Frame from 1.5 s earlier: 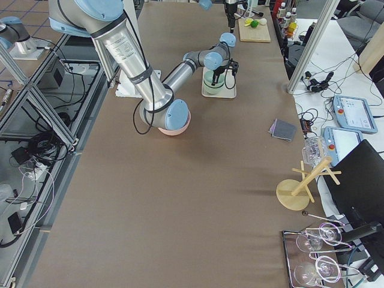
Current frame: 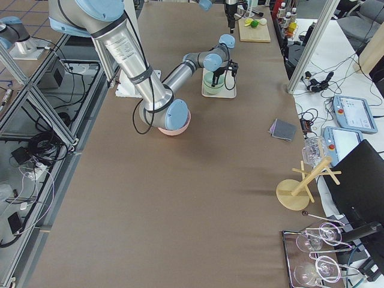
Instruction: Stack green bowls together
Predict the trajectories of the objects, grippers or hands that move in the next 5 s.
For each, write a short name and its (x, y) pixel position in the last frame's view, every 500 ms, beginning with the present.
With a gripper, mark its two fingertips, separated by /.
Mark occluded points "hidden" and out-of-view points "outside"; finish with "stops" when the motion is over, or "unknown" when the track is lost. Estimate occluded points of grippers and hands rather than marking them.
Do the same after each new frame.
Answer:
robot's left gripper: (228, 27)/(230, 33) (228, 27)/(230, 33) (228, 27)/(230, 33) (228, 27)/(230, 33) (228, 27)/(230, 33) (228, 28)/(230, 33) (228, 28)/(230, 33) (228, 28)/(230, 34) (228, 27)/(230, 33) (230, 18)/(231, 24) (232, 4)/(233, 11)
robot's right gripper: (213, 86)/(212, 87) (212, 86)/(212, 87) (212, 87)/(212, 87) (213, 87)/(213, 88) (213, 86)/(213, 87) (212, 86)/(212, 87) (213, 88)/(213, 88) (214, 82)/(214, 89) (219, 72)/(217, 83) (227, 78)/(226, 90) (233, 115)/(236, 129)

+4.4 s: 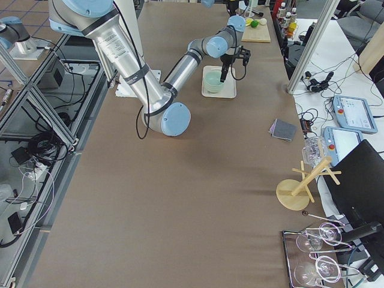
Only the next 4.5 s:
robot's left gripper: (230, 22)/(231, 28) (232, 7)/(233, 13) (229, 0)/(231, 7) outside/(225, 5) outside/(224, 2) outside outside outside stops
robot's right gripper: (225, 72)/(222, 83) (233, 103)/(235, 115) (225, 145)/(228, 162) (209, 176)/(208, 196) (207, 182)/(206, 201) (210, 179)/(209, 199) (211, 177)/(210, 197) (215, 174)/(214, 194) (217, 173)/(216, 193) (218, 171)/(217, 191)

